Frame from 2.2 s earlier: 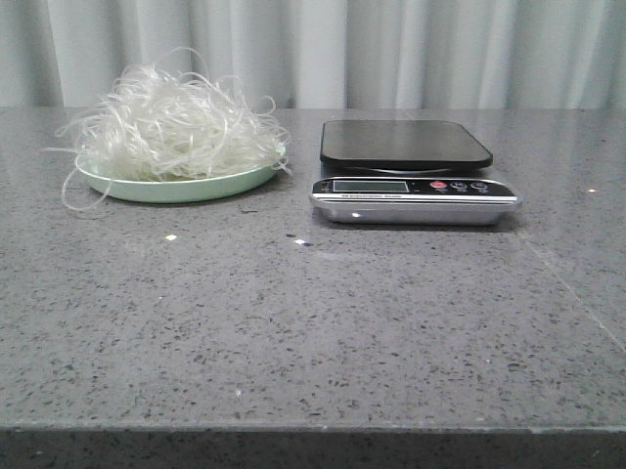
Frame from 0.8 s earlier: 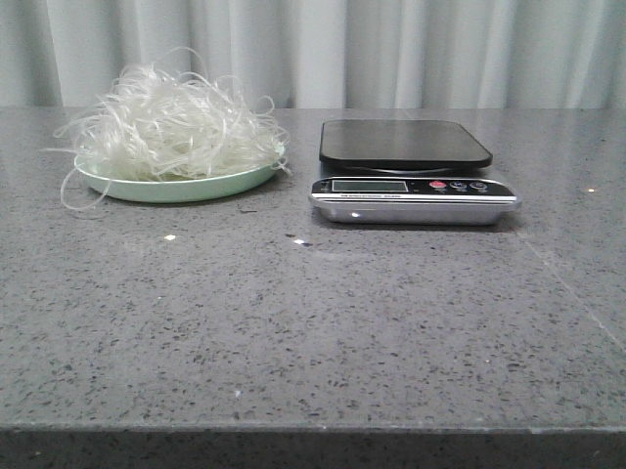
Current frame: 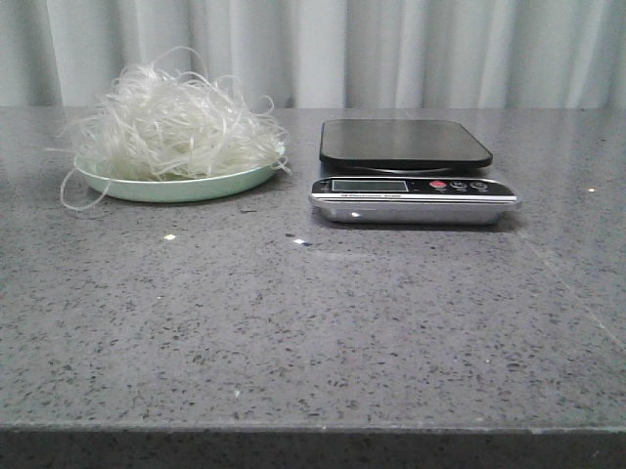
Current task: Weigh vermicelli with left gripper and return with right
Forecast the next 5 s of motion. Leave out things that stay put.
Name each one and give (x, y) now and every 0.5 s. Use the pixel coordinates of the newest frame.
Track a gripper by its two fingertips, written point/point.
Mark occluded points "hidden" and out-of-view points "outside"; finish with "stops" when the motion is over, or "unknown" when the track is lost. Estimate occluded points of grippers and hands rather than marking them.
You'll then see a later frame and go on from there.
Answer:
white vermicelli bundle: (178, 131) (178, 131) (179, 135) (181, 132) (189, 86) (278, 4) (391, 38) (413, 96) stops
left gripper: outside (96, 85)/(156, 68) (126, 111)/(183, 100) (138, 106)/(166, 99) (149, 72)/(179, 68) outside outside (374, 48)/(408, 47) (366, 57)/(408, 56) outside outside

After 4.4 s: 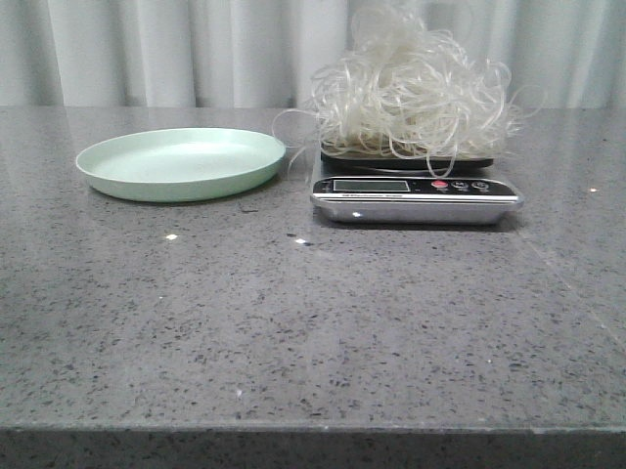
white vermicelli bundle: (413, 99) (413, 99) (413, 99) (413, 99) (413, 99) (413, 99) (413, 99) (413, 105) (414, 111) (417, 76) (353, 18)
right gripper: outside outside outside outside outside outside outside (362, 74)/(428, 70) (373, 97)/(421, 92) (384, 94)/(412, 90) outside

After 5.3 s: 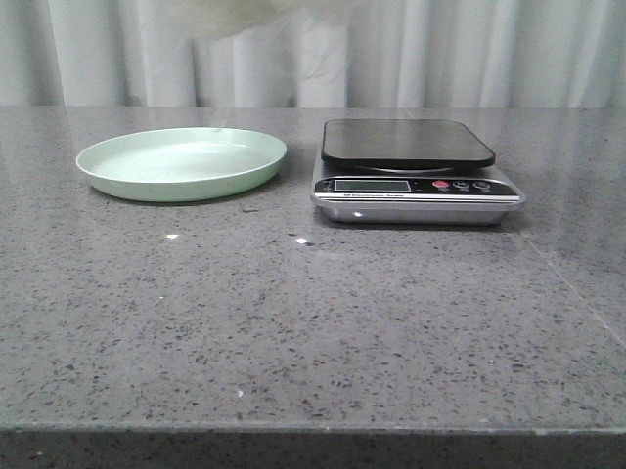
white vermicelli bundle: (259, 2) (219, 72) (187, 127) stops
right gripper: outside outside (156, 76)/(194, 75) (151, 16)/(217, 22) outside outside outside outside outside outside outside

